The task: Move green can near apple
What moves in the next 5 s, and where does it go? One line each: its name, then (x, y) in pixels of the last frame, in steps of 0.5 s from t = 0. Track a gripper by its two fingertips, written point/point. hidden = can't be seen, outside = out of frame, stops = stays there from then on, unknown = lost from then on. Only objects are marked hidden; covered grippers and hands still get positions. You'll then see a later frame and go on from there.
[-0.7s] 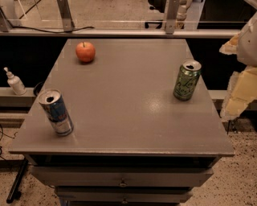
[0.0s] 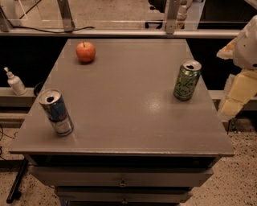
green soda can: (187, 80) (187, 80) (187, 80) (187, 80) (187, 80) (187, 80) (183, 75) (177, 67) (175, 64) (169, 60) (150, 45)
robot gripper: (221, 119)/(218, 55) (214, 118)/(217, 65) (207, 117)/(216, 74) (197, 106)/(212, 72) (189, 98)/(207, 70) (179, 92)/(196, 69) (171, 82)/(186, 64) (165, 71)/(177, 58) (162, 67)/(173, 55) (156, 63)/(167, 52) (137, 48)/(147, 37)

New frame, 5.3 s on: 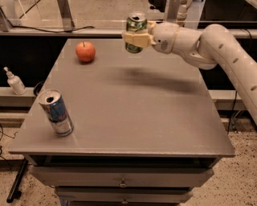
green soda can: (136, 33) (121, 33) (112, 36) (107, 40) (104, 44) (100, 47) (100, 48) (100, 49) stops
robot gripper: (123, 36)/(132, 25) (110, 36)/(117, 25) (100, 38)/(108, 27) (96, 43)/(103, 32) (93, 47)/(100, 36) (89, 49)/(96, 39) (89, 50)/(96, 40) (89, 52)/(96, 40) (89, 56)/(98, 39) (98, 56)/(107, 34) (116, 49)/(126, 25)

